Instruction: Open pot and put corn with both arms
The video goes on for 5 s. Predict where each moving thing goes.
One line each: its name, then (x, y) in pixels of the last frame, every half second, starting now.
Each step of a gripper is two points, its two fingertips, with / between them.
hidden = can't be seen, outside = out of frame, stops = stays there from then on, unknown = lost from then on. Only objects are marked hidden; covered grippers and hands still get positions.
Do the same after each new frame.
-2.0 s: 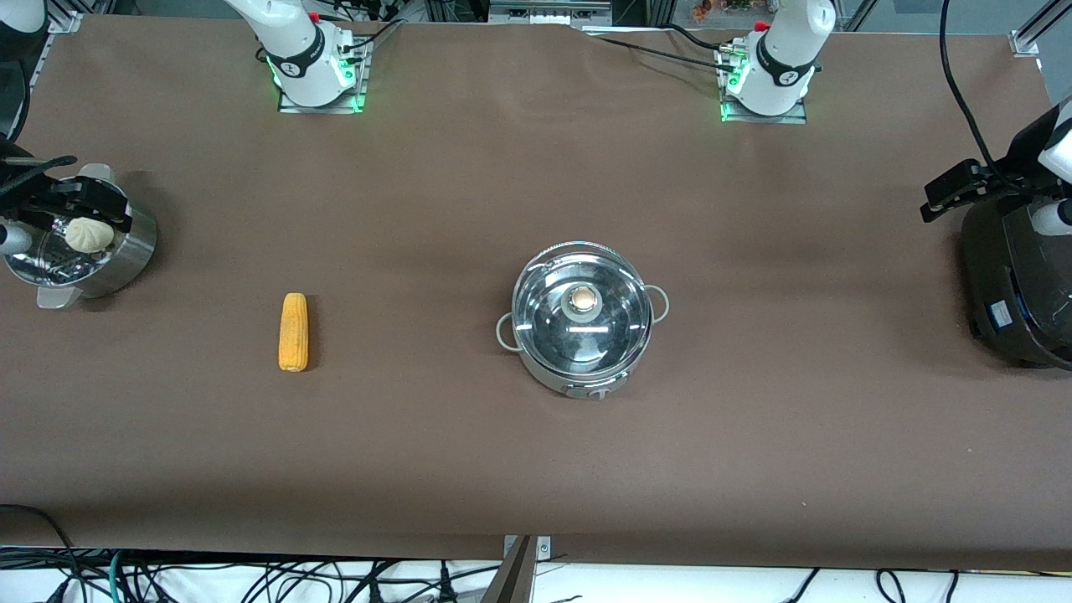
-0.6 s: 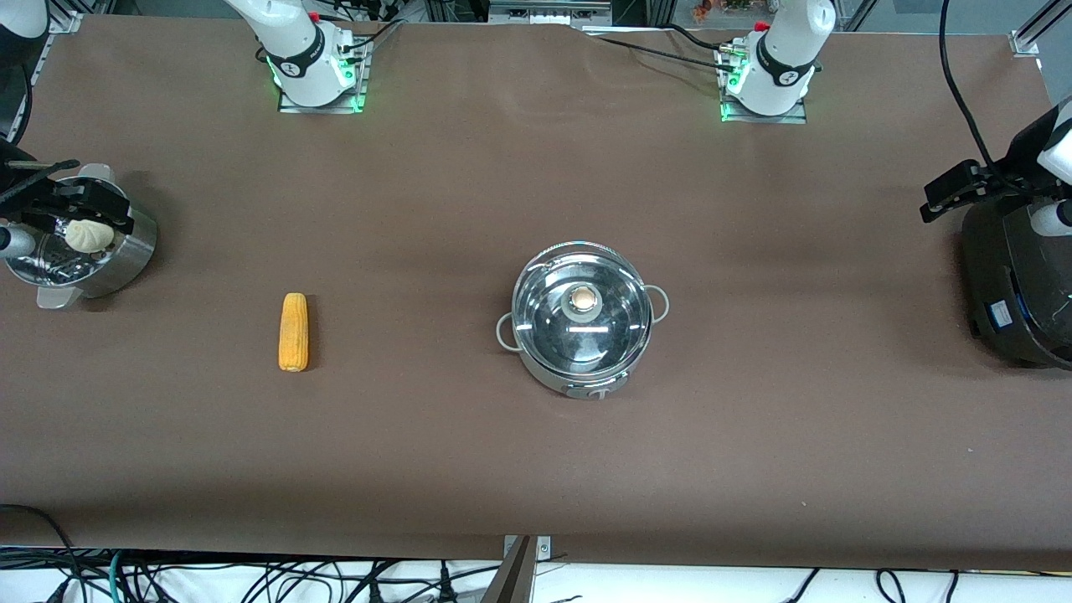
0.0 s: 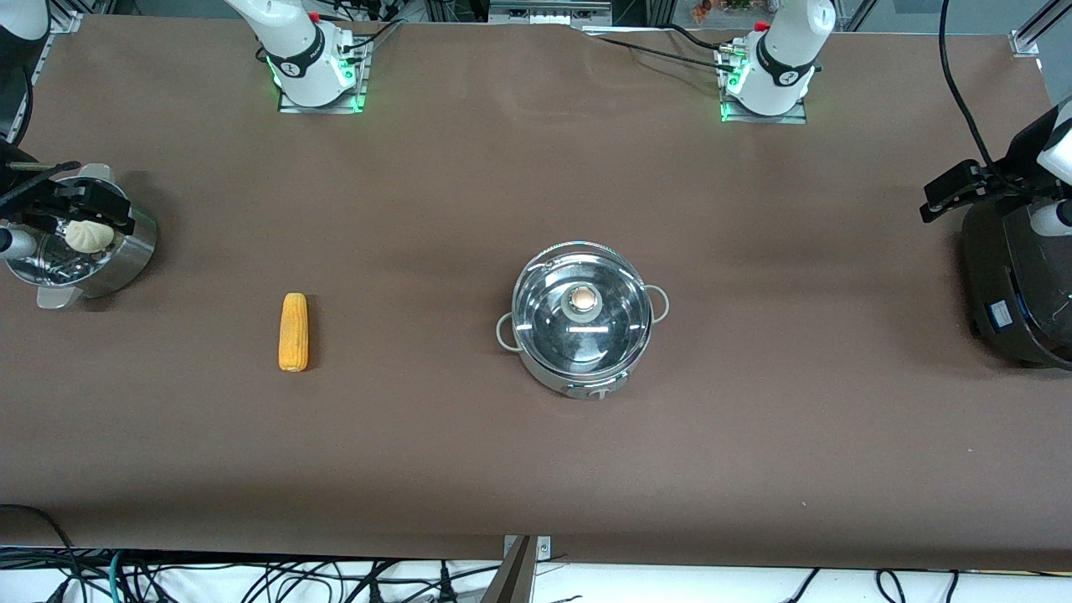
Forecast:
robot's left gripper: (925, 215)/(995, 210) (925, 215)/(995, 210) (923, 217)/(993, 212) (905, 229)/(972, 225) (902, 235)/(969, 232) (833, 235)/(897, 229) (701, 259)/(760, 249) (599, 288)/(653, 279) (558, 291)/(609, 284) (554, 297)/(603, 290) (559, 301)/(599, 296)
robot's right gripper: (57, 227)/(128, 229) (57, 227)/(128, 229) (53, 233)/(125, 234) (59, 253)/(129, 254) (116, 297)/(178, 296) (165, 326)/(219, 325) (203, 333)/(251, 332) (235, 333)/(281, 330) (252, 340)/(296, 337) (272, 341)/(314, 340) (286, 342)/(308, 341)

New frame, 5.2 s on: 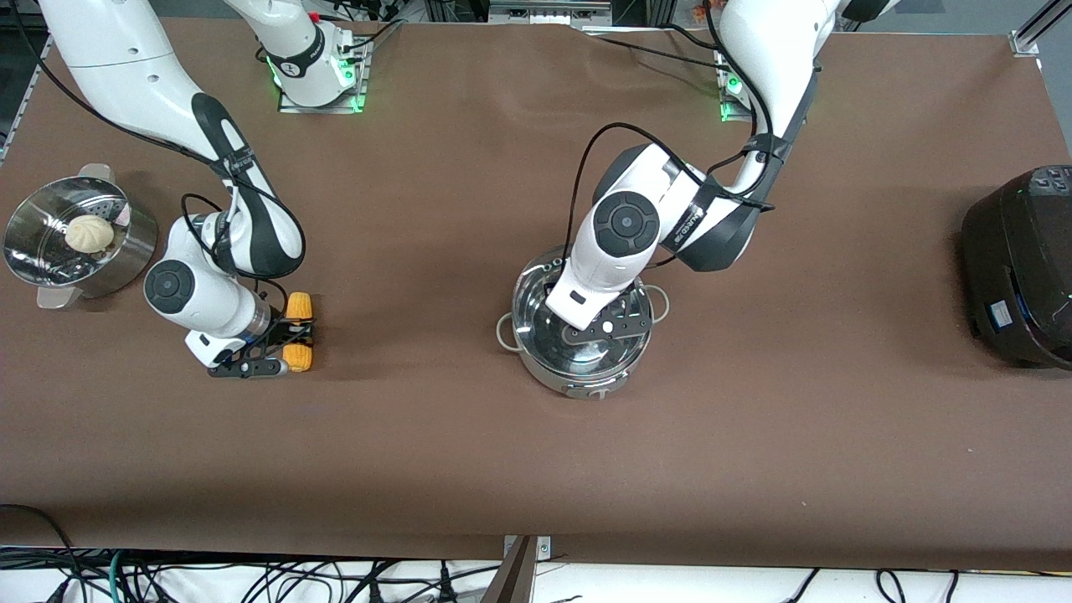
yellow corn cob: (298, 332) (291, 337) (277, 337) (275, 329) (362, 316) (450, 312) (516, 317) (554, 321) (578, 323) (581, 325) (586, 332)
glass pot lid with knob: (583, 308) (593, 304) (634, 310) (719, 326) (764, 305) (777, 307) (779, 323) (787, 329) stops
robot's left gripper: (566, 303)/(594, 299) (569, 303)/(595, 299) (614, 303)/(642, 297) (721, 321)/(750, 319) (764, 285)/(793, 285) (778, 300)/(804, 301) (770, 315)/(793, 316) (788, 322)/(811, 323) (789, 326)/(822, 328) (838, 296)/(892, 299) (902, 249)/(968, 248)
robot's right gripper: (287, 343)/(307, 342) (287, 349)/(307, 348) (267, 351)/(289, 350) (255, 343)/(274, 342) (340, 330)/(359, 330) (445, 325)/(464, 326) (513, 325)/(530, 325) (561, 333)/(578, 333) (570, 337)/(585, 337) (571, 333)/(589, 334) (560, 327)/(604, 327)

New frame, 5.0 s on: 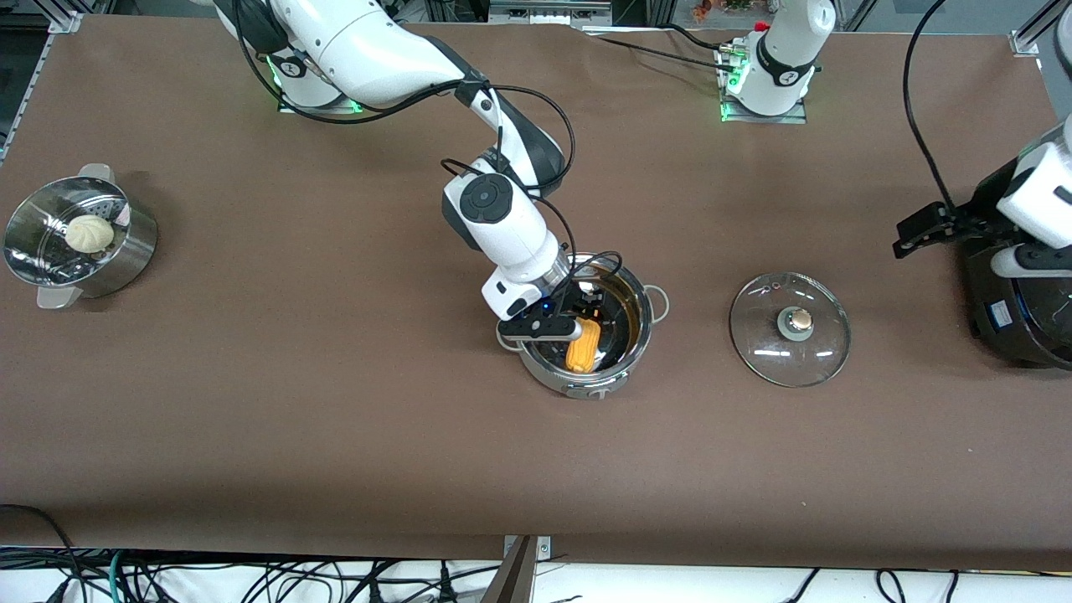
robot's left gripper: (899, 251)/(963, 250) (930, 243)/(1001, 241) (946, 241)/(1019, 238) (930, 237)/(1003, 235) (936, 237)/(1009, 234) (935, 237)/(1009, 234) (930, 229)/(1003, 227) stops
robot's right gripper: (561, 328)/(603, 328) (517, 329)/(568, 328) (423, 329)/(481, 327) (317, 323)/(380, 323) (176, 330)/(243, 335) (50, 308)/(114, 324) (67, 272)/(134, 278) (61, 226)/(128, 232) (81, 213)/(146, 217) (82, 223)/(148, 227) (82, 225)/(147, 229)

